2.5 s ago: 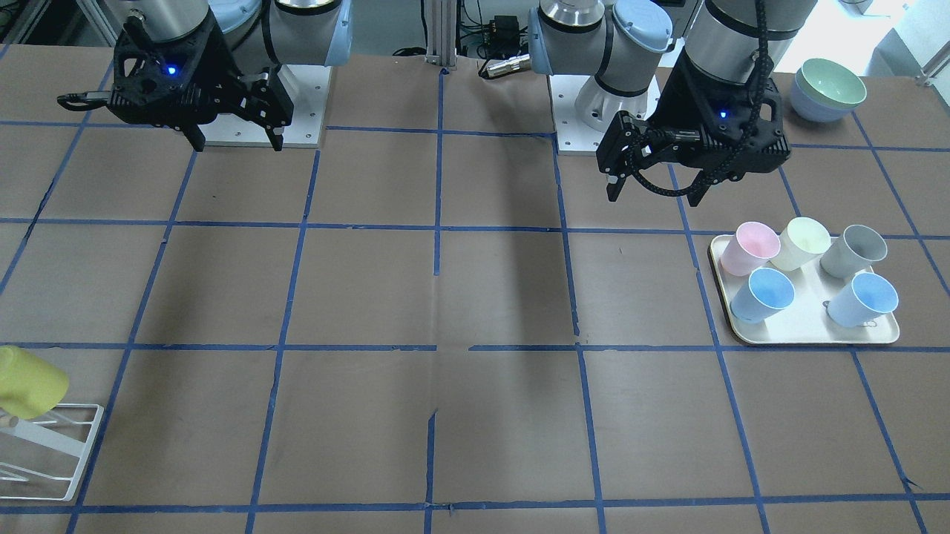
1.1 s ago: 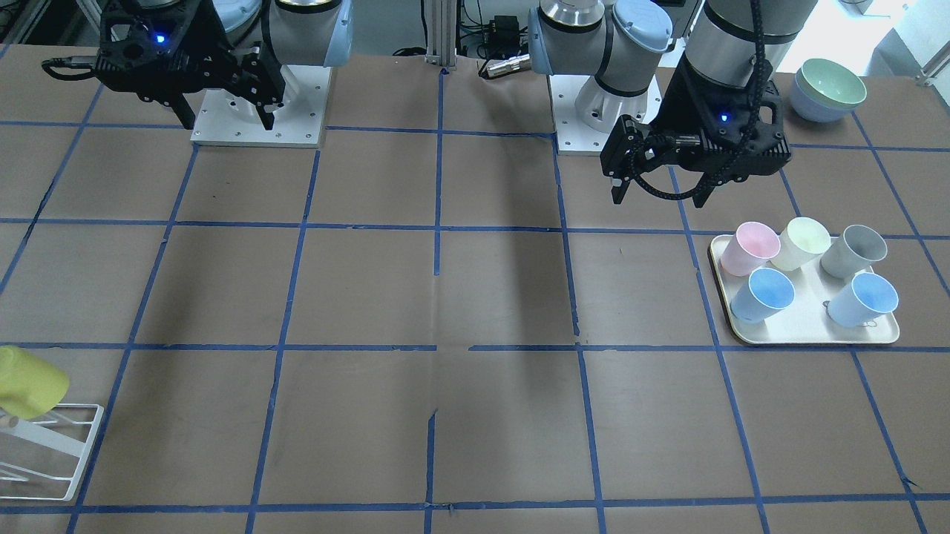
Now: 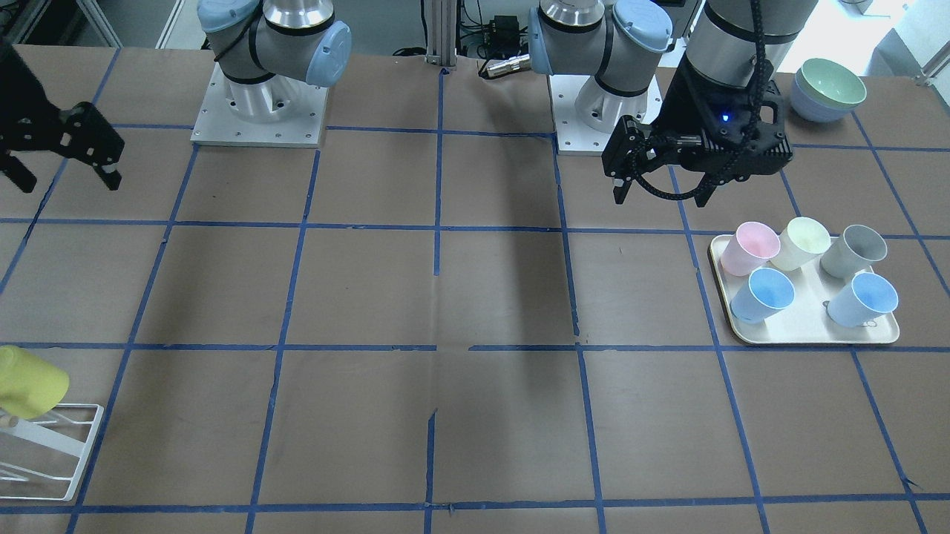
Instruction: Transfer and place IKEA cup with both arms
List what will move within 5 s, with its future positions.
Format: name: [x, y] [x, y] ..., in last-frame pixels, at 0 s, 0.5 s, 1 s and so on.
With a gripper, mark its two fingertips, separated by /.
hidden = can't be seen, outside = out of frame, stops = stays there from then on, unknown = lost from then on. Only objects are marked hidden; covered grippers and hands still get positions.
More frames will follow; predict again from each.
yellow cup: [27, 383] [27, 383] [27, 383] [27, 383] [27, 383] [27, 383] [27, 383] [29, 383] [30, 384] [28, 376] [16, 343]
robot's right gripper: [120, 182]/[43, 184] [71, 242]/outside [51, 290]/outside [38, 319]/outside [50, 334]/outside [51, 349]/outside [58, 356]/outside [55, 354]/outside [49, 357]/outside [43, 357]/outside [16, 330]/outside

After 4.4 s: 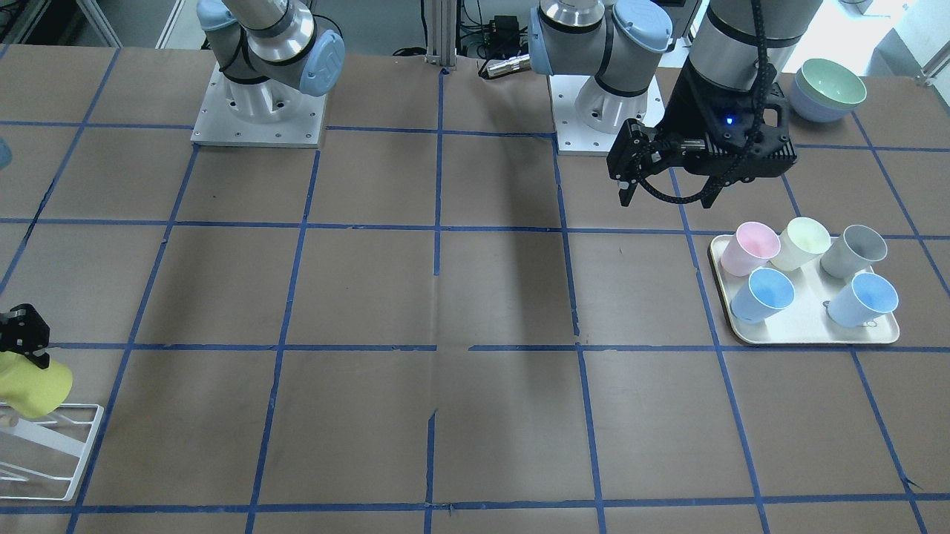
yellow cup: [31, 384] [19, 352] [7, 319] [60, 292] [172, 266] [305, 216] [439, 167] [443, 162] [452, 164] [466, 170] [473, 163]
robot's left gripper: [699, 203]/[626, 202] [699, 204]/[626, 202] [699, 204]/[626, 202] [706, 205]/[633, 203] [714, 213]/[647, 205] [668, 224]/[616, 207] [593, 221]/[559, 193] [562, 209]/[542, 166] [550, 183]/[539, 118] [526, 172]/[511, 99] [498, 156]/[481, 84]
robot's right gripper: [46, 358]/outside [27, 339]/outside outside [45, 257]/outside [247, 241]/[199, 266] [387, 191]/[350, 225] [439, 133]/[417, 179] [436, 136]/[430, 181] [441, 154]/[437, 194] [459, 143]/[453, 183] [464, 136]/[458, 177]

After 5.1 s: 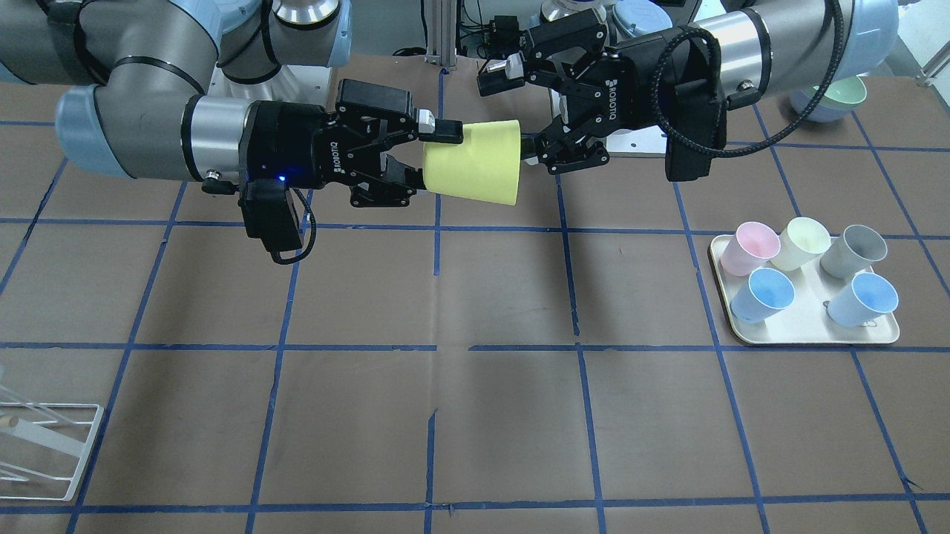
yellow cup: [473, 162] [476, 162] [478, 163] [481, 163] [541, 209] [602, 254] [707, 287] [825, 305] [822, 301] [820, 297] [818, 293]
robot's left gripper: [497, 155]/[480, 86] [486, 138]/[480, 116] [488, 133]/[486, 128] [488, 133]/[488, 130] [513, 176]/[512, 174] [607, 253]/[605, 252] [743, 284]/[741, 283] [825, 290]/[823, 290] [836, 286]/[833, 285] [819, 286]/[817, 285] [804, 286]/[803, 286]
robot's right gripper: [464, 136]/[458, 177] [465, 138]/[458, 178] [464, 136]/[458, 177] [444, 140]/[439, 191] [355, 208]/[350, 244] [310, 254]/[275, 265] [288, 228]/[234, 223] [285, 177]/[218, 168] [275, 166]/[208, 156] stops

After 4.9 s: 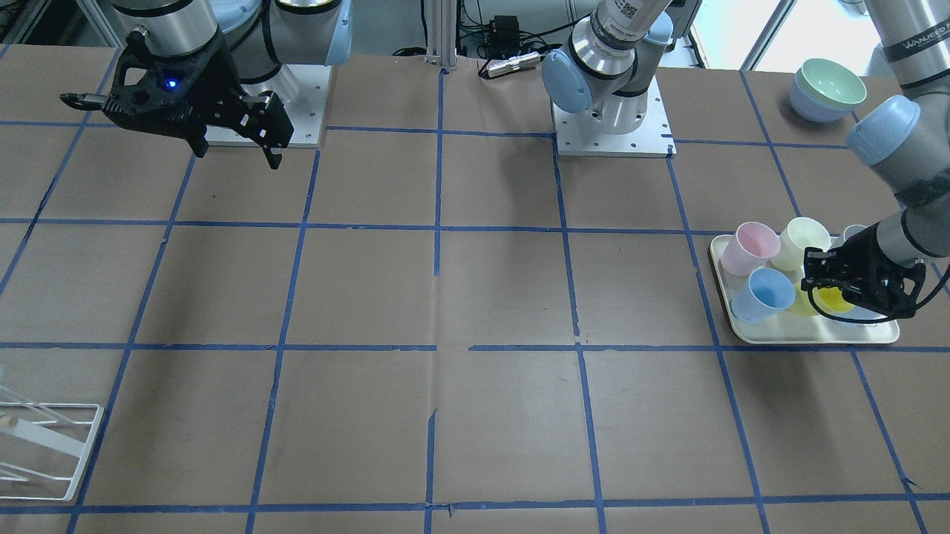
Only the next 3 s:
robot's left gripper: [804, 287]/[802, 287] [807, 283]/[806, 283] [815, 285]/[793, 278] [848, 276]/[797, 259] [834, 252]/[776, 240] [743, 220]/[679, 218] [670, 200]/[603, 202]
robot's right gripper: [277, 162]/[210, 151] [276, 162]/[209, 151] [275, 162]/[208, 151] [273, 156]/[206, 145] [274, 151]/[206, 141] [275, 150]/[207, 141] [277, 139]/[208, 134]

